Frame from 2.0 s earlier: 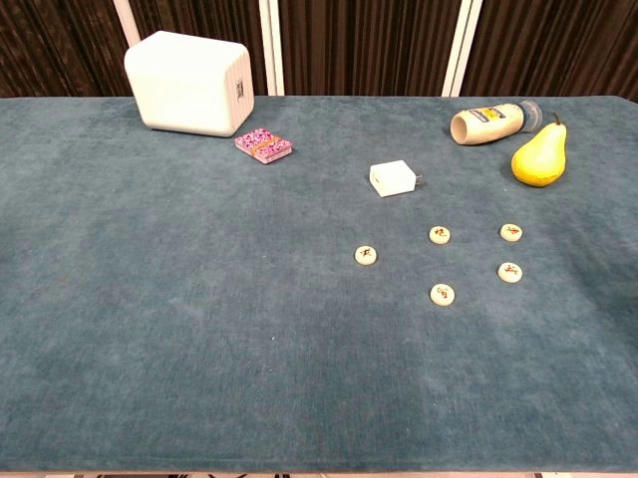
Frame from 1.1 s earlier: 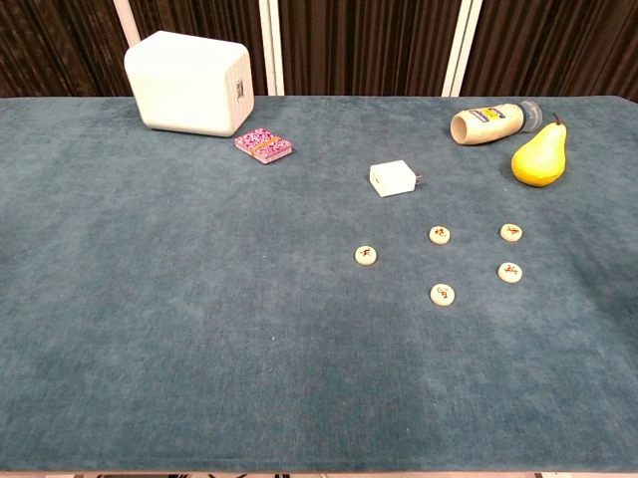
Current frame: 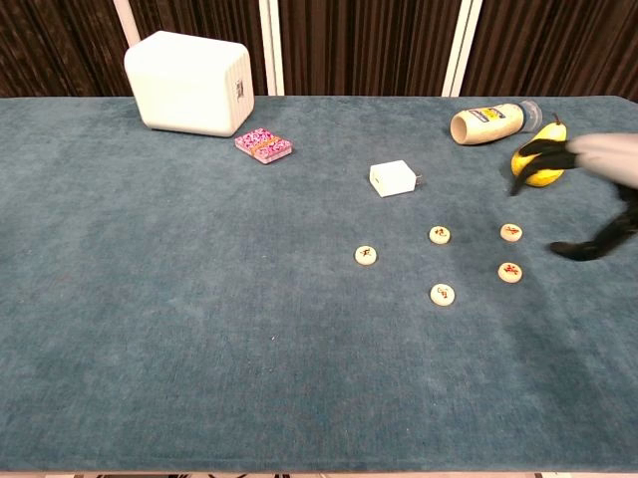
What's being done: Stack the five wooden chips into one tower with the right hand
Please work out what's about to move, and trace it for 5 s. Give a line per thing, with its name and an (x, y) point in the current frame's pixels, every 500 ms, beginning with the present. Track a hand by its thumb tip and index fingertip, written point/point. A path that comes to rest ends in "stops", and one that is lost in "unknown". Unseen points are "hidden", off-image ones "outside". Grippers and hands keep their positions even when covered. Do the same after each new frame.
round wooden chess chip: (366, 255) (366, 255) (366, 255) (366, 255) (366, 254) (366, 250) (418, 268) (438, 285) (443, 290) stops
five-fingered robot hand: (551, 246)/(513, 193) (421, 260)/(394, 212) (384, 268)/(366, 233) (369, 268)/(359, 244) (365, 265)/(359, 247) (362, 262)/(358, 243) (417, 283)/(407, 260) (437, 298)/(427, 277) (441, 302)/(432, 282) stops

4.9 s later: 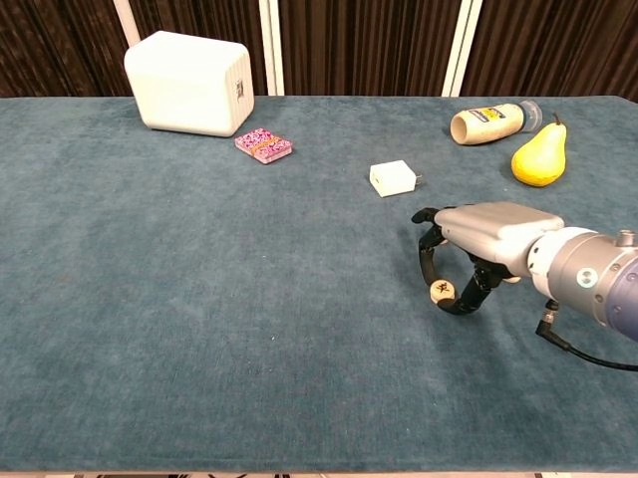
round wooden chess chip: (509, 272) (509, 272) (509, 272) (509, 272) (509, 272) (509, 272) (509, 272) (509, 272) (508, 276) (505, 276) (485, 264)
five-fingered robot hand: (440, 303)/(432, 283) (442, 301)/(432, 280) (445, 298)/(432, 277) (478, 264)/(453, 233) (520, 245)/(493, 208) (519, 264)/(499, 236) (522, 276)/(504, 250) (523, 282)/(510, 261) (514, 285)/(504, 266) (511, 286)/(502, 266) (491, 275)/(481, 254)

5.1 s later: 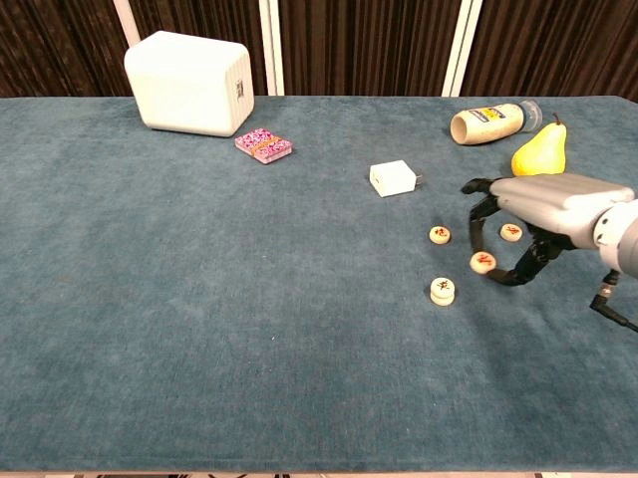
round wooden chess chip: (482, 262) (444, 276) (447, 278) (449, 282) stops
five-fingered robot hand: (488, 273)/(477, 252) (451, 288)/(439, 266) (453, 289)/(441, 267) (455, 293)/(443, 271) (453, 294)/(441, 272) (452, 293)/(439, 271) (454, 270)/(435, 243) (459, 211)/(435, 176) (437, 220)/(419, 192) (443, 238)/(431, 217) (446, 242)/(438, 226)

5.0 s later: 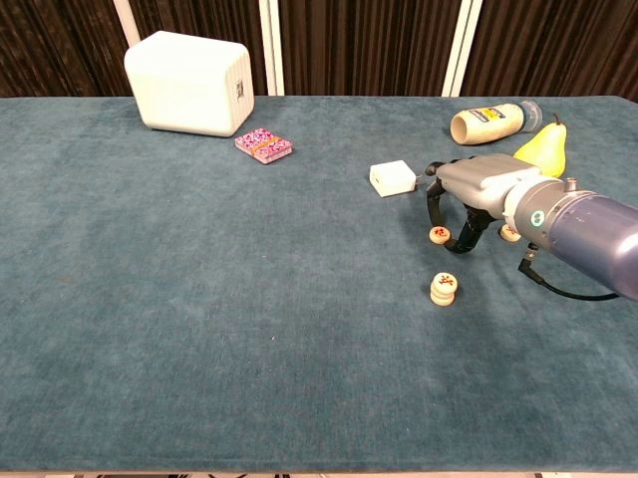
round wooden chess chip: (440, 235) (440, 235) (438, 237) (444, 241) (445, 269) (440, 279) (444, 278) (447, 277) stops
five-fingered robot hand: (446, 242)/(438, 226) (445, 243)/(438, 226) (443, 245)/(435, 227) (451, 251)/(440, 230) (453, 280)/(439, 258) (447, 290)/(434, 268) (451, 288)/(438, 267) (455, 287)/(442, 266) (459, 289)/(443, 266) (470, 280)/(450, 255) (521, 238)/(498, 208)

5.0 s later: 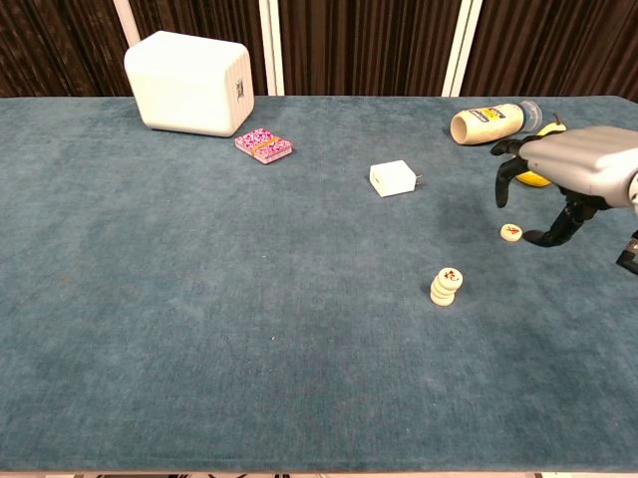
round wooden chess chip: (511, 232) (511, 232) (511, 232) (511, 232) (510, 234) (511, 235) (495, 229) (450, 249) (435, 258) (448, 268) (451, 273)
five-fingered robot hand: (524, 235)/(501, 205) (518, 225)/(500, 200) (520, 236)/(504, 215) (520, 243)/(509, 224) (515, 243)/(506, 225) (513, 243)/(505, 226) (497, 238)/(489, 220) (455, 261)/(440, 239) (440, 270)/(426, 248) (454, 280)/(439, 258) (457, 285)/(441, 263)

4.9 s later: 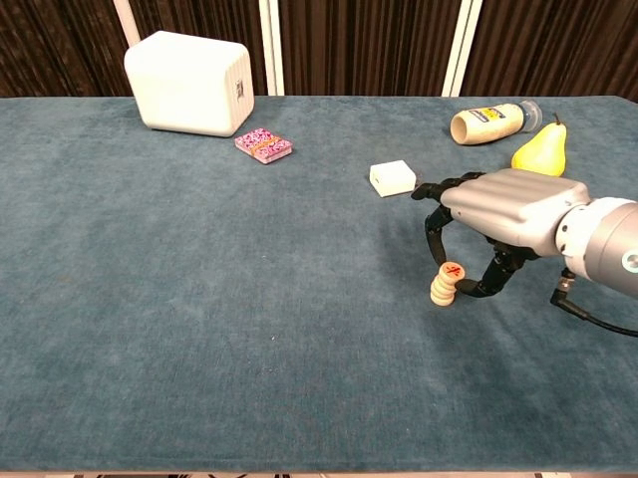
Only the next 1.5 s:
five-fingered robot hand: (458, 285)/(442, 263) (457, 284)/(440, 262) (457, 282)/(434, 256) (548, 214)/(500, 138)

